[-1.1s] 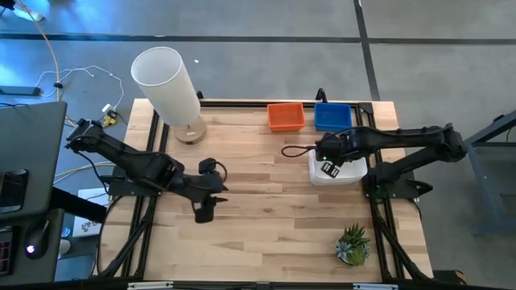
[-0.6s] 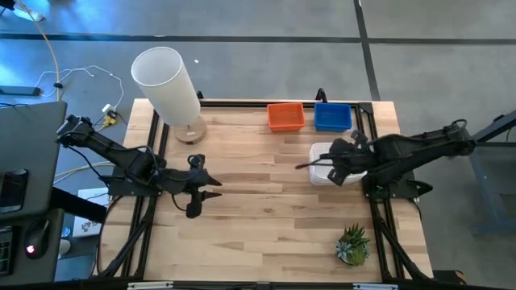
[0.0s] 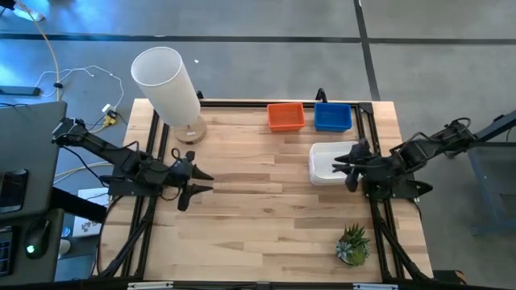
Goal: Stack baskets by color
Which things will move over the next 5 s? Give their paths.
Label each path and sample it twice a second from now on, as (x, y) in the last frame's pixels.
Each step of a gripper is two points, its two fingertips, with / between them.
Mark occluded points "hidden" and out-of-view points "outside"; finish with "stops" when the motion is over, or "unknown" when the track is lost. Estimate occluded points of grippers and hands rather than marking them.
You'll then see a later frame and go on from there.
robot's right gripper: (333, 164)/(335, 160) (329, 173)/(331, 168) (326, 180)/(327, 176) (325, 196)/(323, 190) (331, 187)/(330, 181) stops

